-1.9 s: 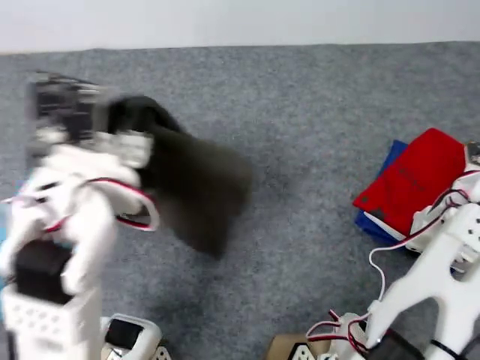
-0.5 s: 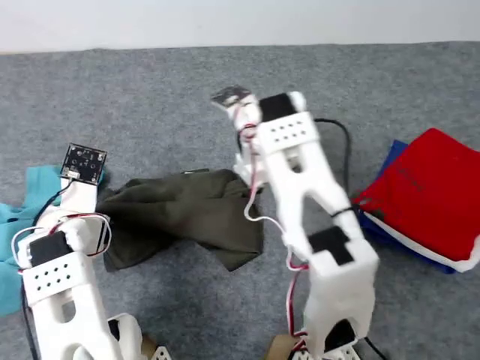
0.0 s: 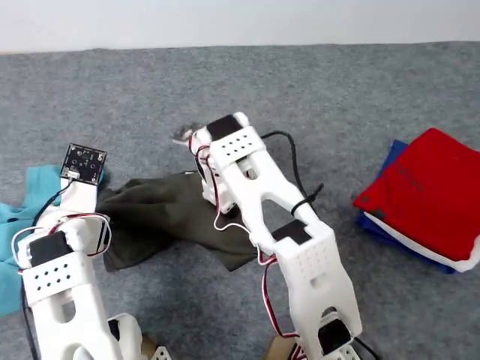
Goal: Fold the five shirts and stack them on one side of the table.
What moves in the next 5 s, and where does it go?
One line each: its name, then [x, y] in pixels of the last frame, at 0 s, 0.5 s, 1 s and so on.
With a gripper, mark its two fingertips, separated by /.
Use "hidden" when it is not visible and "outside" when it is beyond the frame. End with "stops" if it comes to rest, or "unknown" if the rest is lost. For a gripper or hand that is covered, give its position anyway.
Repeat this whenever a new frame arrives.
dark olive printed T-shirt: [180, 215] [183, 211] [226, 165] [248, 163] [253, 165] [260, 157] [257, 132] [233, 122] [215, 135] [200, 156] [192, 166]
left gripper: [101, 209]/[95, 209] [84, 198]/[60, 200] [19, 114]/[11, 124] [127, 166]/[102, 159] [193, 206]/[168, 194] [205, 197]/[190, 187] [145, 123]/[138, 121] [69, 93]/[60, 93] [25, 106]/[16, 108] [70, 92]/[62, 93] [103, 84]/[96, 83]
right gripper: [215, 193]/[217, 185] [225, 167]/[229, 161] [266, 80]/[272, 76] [278, 72]/[284, 67] [278, 76]/[284, 71] [294, 73]/[300, 68] [333, 48]/[340, 44] [360, 14]/[369, 11] [377, 27]/[386, 23] [311, 88]/[318, 83] [278, 120]/[284, 115]

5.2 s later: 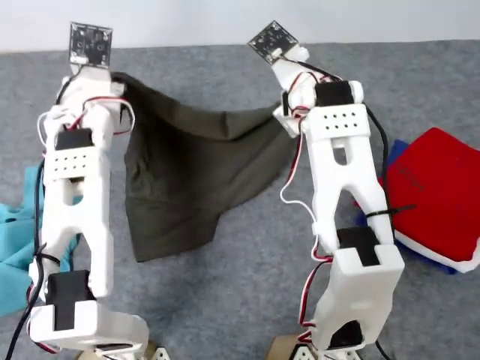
dark olive printed T-shirt: [193, 164] [192, 157] [193, 160] [200, 171] [201, 172] [202, 174] [201, 174] [201, 172] [207, 162] [207, 157] [192, 171]
left gripper: [110, 84]/[103, 83] [92, 72]/[85, 71] [76, 102]/[59, 99] [103, 154]/[78, 148] [143, 237]/[122, 219] [150, 264]/[131, 243] [147, 261]/[132, 244] [144, 252]/[135, 243] [128, 211]/[123, 206] [108, 179]/[102, 175] [93, 193]/[86, 189]
right gripper: [285, 115]/[290, 111] [287, 117]/[292, 113] [294, 120]/[300, 115] [296, 126]/[302, 121] [296, 133]/[302, 129] [290, 139]/[296, 134] [284, 141]/[289, 137] [286, 141]/[291, 136] [290, 131]/[295, 126] [288, 125]/[295, 119] [275, 135]/[289, 124]

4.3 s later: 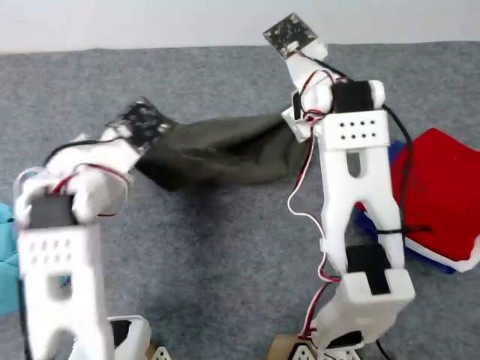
dark olive printed T-shirt: [214, 151] [198, 165] [183, 179] [176, 186] [176, 187] [174, 187] [167, 176] [157, 157] [171, 144] [161, 177] [157, 212]
left gripper: [114, 174]/[108, 169] [99, 187]/[92, 183] [84, 201]/[77, 198] [82, 213]/[74, 211] [84, 218]/[77, 215] [84, 218]/[77, 215] [61, 189]/[53, 188] [24, 142]/[15, 142] [7, 126]/[4, 127] [0, 145]/[0, 146] [22, 170]/[20, 171]
right gripper: [293, 121]/[298, 117] [280, 131]/[292, 122] [268, 140]/[286, 127] [259, 168]/[276, 153] [255, 199]/[269, 185] [248, 200]/[257, 193] [252, 163]/[258, 158] [265, 109]/[271, 103] [333, 77]/[341, 71] [338, 115]/[347, 109] [305, 153]/[313, 147]

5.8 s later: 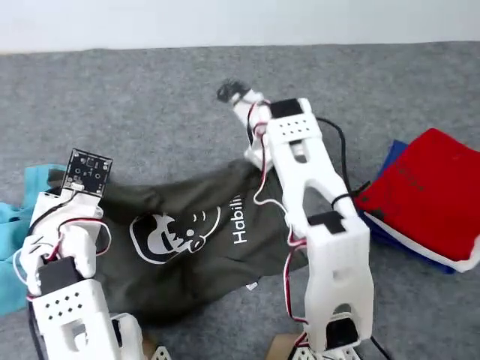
dark olive printed T-shirt: [176, 236] [180, 234] [179, 236] [179, 236] [179, 236] [179, 235] [180, 213] [182, 191] [184, 169] [185, 125] [209, 142]
left gripper: [81, 195]/[73, 193] [83, 196]/[75, 195] [83, 197]/[75, 195] [84, 198]/[77, 196] [88, 200]/[80, 199] [88, 200]/[80, 199] [65, 167]/[58, 166] [43, 134]/[35, 134] [21, 101]/[12, 101] [6, 50]/[0, 52] [0, 85]/[0, 88]
right gripper: [255, 166]/[263, 158] [263, 148]/[269, 142] [242, 172]/[253, 163] [237, 178]/[246, 170] [239, 176]/[244, 172] [239, 164]/[245, 160] [261, 129]/[267, 125] [283, 95]/[289, 90] [305, 60]/[311, 56] [408, 27]/[417, 24] [455, 55]/[464, 51]

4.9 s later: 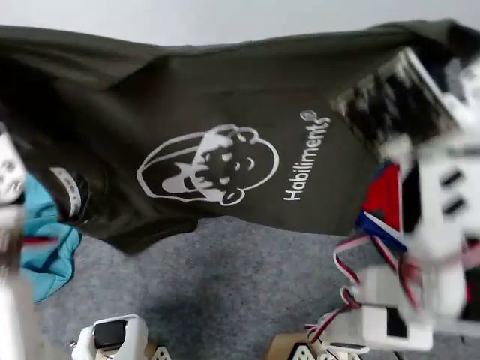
dark olive printed T-shirt: [206, 128] [217, 199] [187, 206] [198, 189] [209, 171] [218, 162] [219, 183] [220, 190] [213, 151] [199, 116] [192, 152]
left gripper: [0, 71]/[0, 74] [0, 142]/[0, 146] [19, 88]/[11, 88] [53, 76]/[45, 74] [87, 63]/[80, 60] [114, 62]/[108, 58] [114, 108]/[108, 104] [115, 130]/[109, 126] [89, 74]/[83, 72] [44, 8]/[37, 8] [34, 29]/[26, 28]
right gripper: [450, 38]/[460, 34] [476, 124]/[478, 121] [367, 169]/[374, 164] [357, 128]/[363, 123] [346, 87]/[352, 82] [337, 62]/[343, 57] [333, 99]/[338, 95] [330, 105]/[336, 100] [341, 51]/[347, 48] [362, 20]/[369, 19] [357, 68]/[364, 66]

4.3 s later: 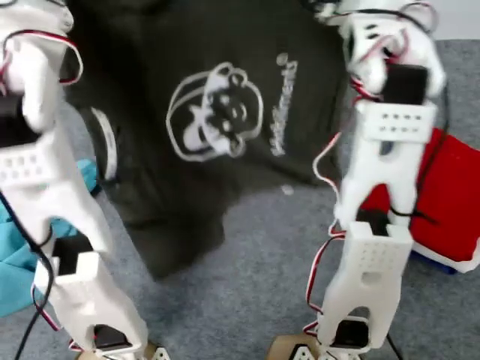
dark olive printed T-shirt: [201, 101] [195, 137] [189, 174] [186, 200] [198, 185] [210, 171] [219, 157] [222, 144] [222, 151] [222, 173] [227, 184]
left gripper: [49, 0]/[41, 0] [38, 21]/[30, 20] [27, 42]/[19, 40] [25, 58]/[17, 56] [56, 57]/[49, 54] [88, 55]/[80, 52] [113, 53]/[106, 50] [114, 48]/[107, 46] [113, 56]/[106, 54] [121, 94]/[115, 91] [124, 126]/[117, 122]
right gripper: [364, 0]/[371, 0] [359, 49]/[366, 47] [355, 98]/[361, 94] [350, 130]/[356, 126] [347, 99]/[353, 96] [344, 68]/[350, 66] [342, 41]/[348, 39] [343, 26]/[350, 26] [345, 51]/[351, 47] [337, 99]/[343, 94] [343, 101]/[349, 97]

